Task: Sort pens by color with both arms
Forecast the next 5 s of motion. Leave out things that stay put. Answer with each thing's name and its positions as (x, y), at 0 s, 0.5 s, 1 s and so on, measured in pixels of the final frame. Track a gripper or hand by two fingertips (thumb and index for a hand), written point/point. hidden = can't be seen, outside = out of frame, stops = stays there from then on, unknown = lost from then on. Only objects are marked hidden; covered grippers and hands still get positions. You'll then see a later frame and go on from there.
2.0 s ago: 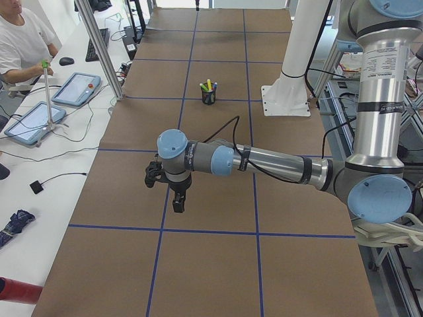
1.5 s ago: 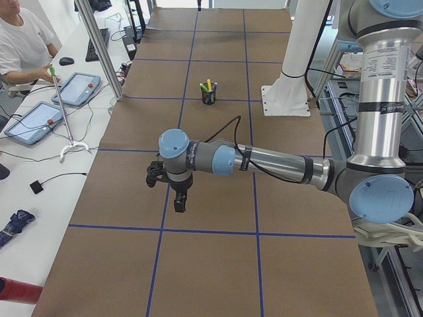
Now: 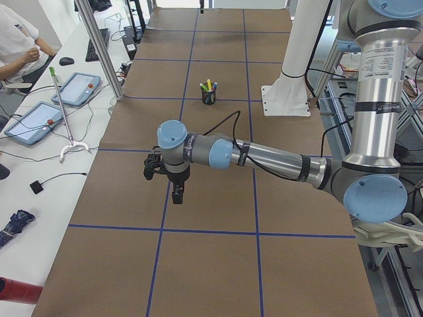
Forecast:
robot's right gripper: (202, 14)/(201, 10) (204, 20)/(204, 17) (203, 37)/(206, 33) (210, 59)/(215, 56) (217, 69)/(222, 67) (216, 75)/(222, 74) (214, 79)/(221, 78) (212, 82)/(220, 82) (212, 85)/(218, 84) stops

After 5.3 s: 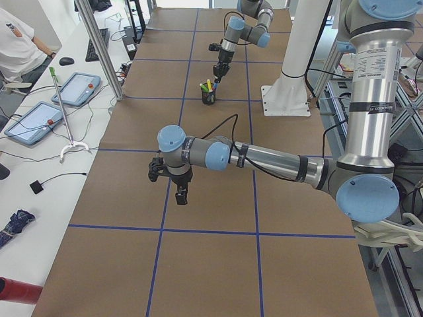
blue pen: (213, 89) (216, 79) (207, 68) (198, 58) (185, 58) (170, 63) (166, 67) (170, 72) hidden hidden hidden
robot's left gripper: (184, 203)/(188, 183) (184, 202)/(188, 182) (184, 202)/(188, 182) (184, 201)/(188, 181) (184, 200)/(188, 181) (182, 198)/(186, 179) (181, 196)/(185, 176) (181, 194)/(184, 174) (180, 194)/(184, 174) (176, 171)/(178, 153) (183, 126)/(181, 111)
robot's right gripper: (216, 82)/(218, 82) (219, 73)/(220, 73) (215, 62)/(217, 62) (204, 48)/(206, 48) (186, 47)/(188, 47) (170, 57)/(171, 56) (172, 66)/(173, 65) (177, 70)/(177, 69) (177, 71)/(178, 68) (177, 69)/(179, 62) (175, 54)/(178, 50)

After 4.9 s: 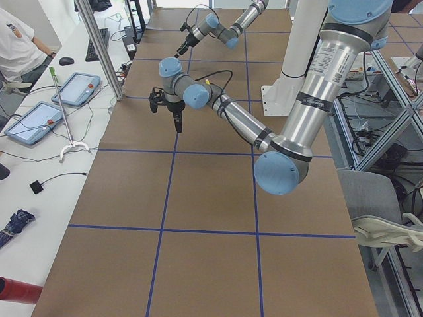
robot's left gripper: (180, 132)/(179, 117) (199, 106)/(196, 93) (206, 93)/(204, 79) (208, 86)/(206, 72) (213, 90)/(210, 76) (216, 93)/(213, 81) (216, 94)/(214, 83) (216, 94)/(214, 83) stops
robot's right gripper: (176, 58)/(178, 53) (176, 42)/(179, 39) (178, 32)/(182, 30) stops

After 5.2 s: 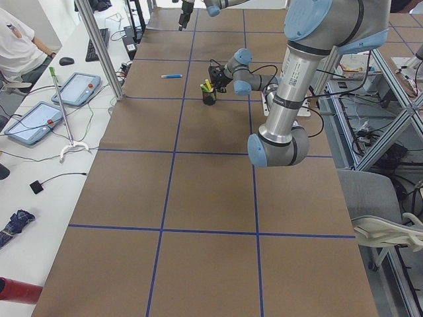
red and white marker: (210, 94) (208, 87) (206, 79) (190, 75) (173, 70) (167, 74) (161, 79) (163, 81) (166, 83) (170, 85) (170, 85)
hand on the left: outside outside outside outside outside outside outside outside outside (41, 56)/(44, 60) (45, 63)/(48, 66)
robot's left gripper: (214, 92)/(213, 87) (214, 86)/(213, 84) (212, 76)/(212, 74) (196, 69)/(195, 66) (177, 67)/(176, 64) (167, 72)/(166, 70) (166, 77)/(165, 75) (170, 78)/(170, 76) (174, 77)/(173, 68) (176, 77)/(174, 65) (169, 96)/(168, 82)
robot's right gripper: (181, 31)/(185, 29) (181, 31)/(185, 29) (180, 30)/(184, 28) (180, 30)/(184, 28) (179, 29)/(183, 27) (179, 29)/(183, 27) (179, 29)/(183, 27) (179, 29)/(183, 27) (179, 30)/(183, 27) (179, 38)/(184, 37) (187, 57)/(194, 56)

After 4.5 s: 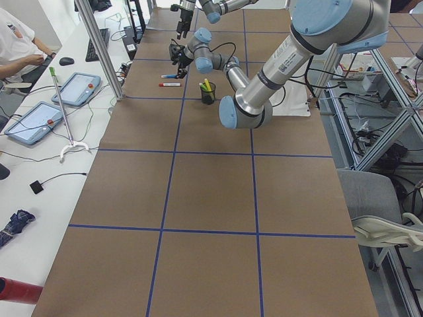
green pen: (207, 92) (207, 92) (207, 92) (207, 92) (207, 92) (207, 92) (207, 92) (207, 92) (206, 90) (205, 85) (196, 73)
hand on the left: (41, 56)/(44, 59) (45, 63)/(48, 66) (46, 68)/(48, 71) (45, 71)/(47, 73) stops
robot's left gripper: (176, 77)/(174, 64) (169, 96)/(168, 82) (160, 124)/(161, 108) (160, 148)/(162, 131) (161, 152)/(164, 135) (162, 152)/(164, 134) (162, 152)/(164, 134) (161, 151)/(164, 133) stops
robot's right gripper: (179, 38)/(184, 37) (187, 56)/(194, 56) (193, 74)/(199, 70) (192, 88)/(199, 80) (198, 87)/(202, 79) (199, 88)/(201, 81) (200, 89)/(202, 83) (200, 88)/(202, 84) (201, 85)/(202, 83) (199, 79)/(199, 77) (192, 68)/(192, 65)

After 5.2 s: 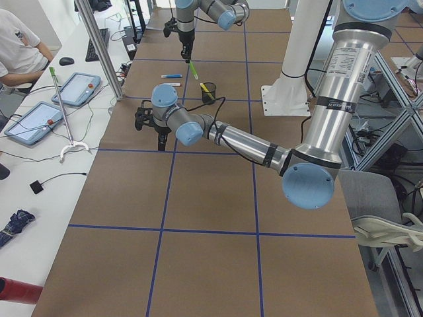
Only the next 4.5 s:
green pen: (193, 69) (174, 70) (156, 72) (156, 77) (157, 82) (158, 85) (163, 91) (167, 96) stops
robot's left gripper: (162, 148)/(165, 130) (162, 149)/(165, 131) (169, 155)/(172, 136) (180, 159)/(182, 140) (181, 159)/(182, 140) (180, 159)/(182, 139) (180, 158)/(181, 138) (180, 157)/(181, 138) (179, 156)/(181, 137) (177, 143)/(177, 124)
robot's right gripper: (189, 64)/(190, 62) (170, 65)/(171, 64) (155, 62)/(156, 61) (159, 71)/(160, 70) (161, 78)/(162, 77) (162, 80)/(163, 79) (164, 82)/(165, 81) (166, 84)/(167, 82) (167, 83)/(169, 77) (172, 69)/(172, 64)

